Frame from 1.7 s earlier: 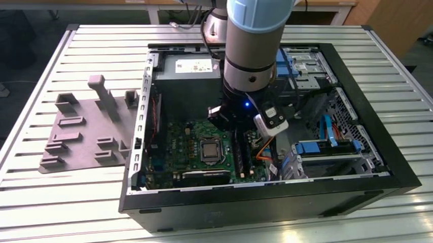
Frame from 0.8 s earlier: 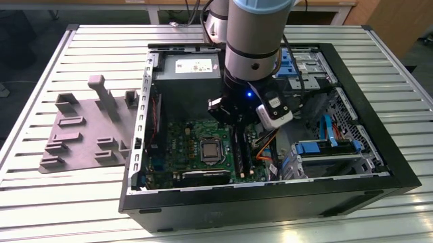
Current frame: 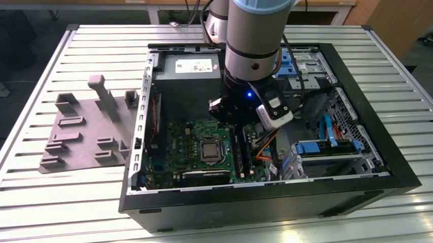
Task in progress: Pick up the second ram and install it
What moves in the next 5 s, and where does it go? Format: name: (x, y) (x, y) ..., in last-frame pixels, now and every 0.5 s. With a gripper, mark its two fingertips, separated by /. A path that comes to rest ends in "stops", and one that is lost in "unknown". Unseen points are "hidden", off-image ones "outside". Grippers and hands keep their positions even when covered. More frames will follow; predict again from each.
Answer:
gripper: (239, 135)/(236, 135) (238, 135)/(238, 135) (238, 135)/(238, 135) (238, 135)/(238, 135) (238, 135)/(238, 135) (238, 134)/(238, 134) (237, 131)/(237, 131) (237, 129)/(237, 129) (237, 127)/(236, 127) stops

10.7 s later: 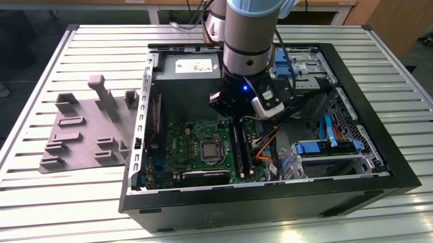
gripper: (236, 126)/(235, 126) (236, 125)/(236, 125) (236, 123)/(236, 123) (237, 121)/(236, 121) (237, 123)/(237, 123) (237, 125)/(237, 125) (238, 128)/(237, 128) (238, 131)/(238, 131) (239, 136)/(239, 136) (240, 141)/(240, 141) (241, 145)/(240, 145)

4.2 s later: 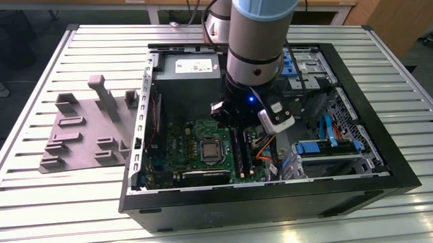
gripper: (239, 138)/(239, 138) (240, 143)/(240, 143) (241, 147)/(241, 147) (242, 152)/(241, 152) (242, 155)/(242, 155) (242, 156)/(242, 156) stops

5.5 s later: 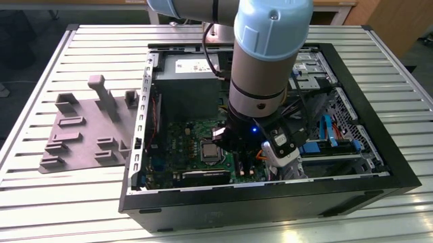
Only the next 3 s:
gripper: (241, 159)/(241, 159) (241, 158)/(241, 158) (242, 155)/(242, 155) (242, 155)/(242, 155) (242, 152)/(241, 152) (241, 146)/(240, 146) (240, 143)/(240, 143)

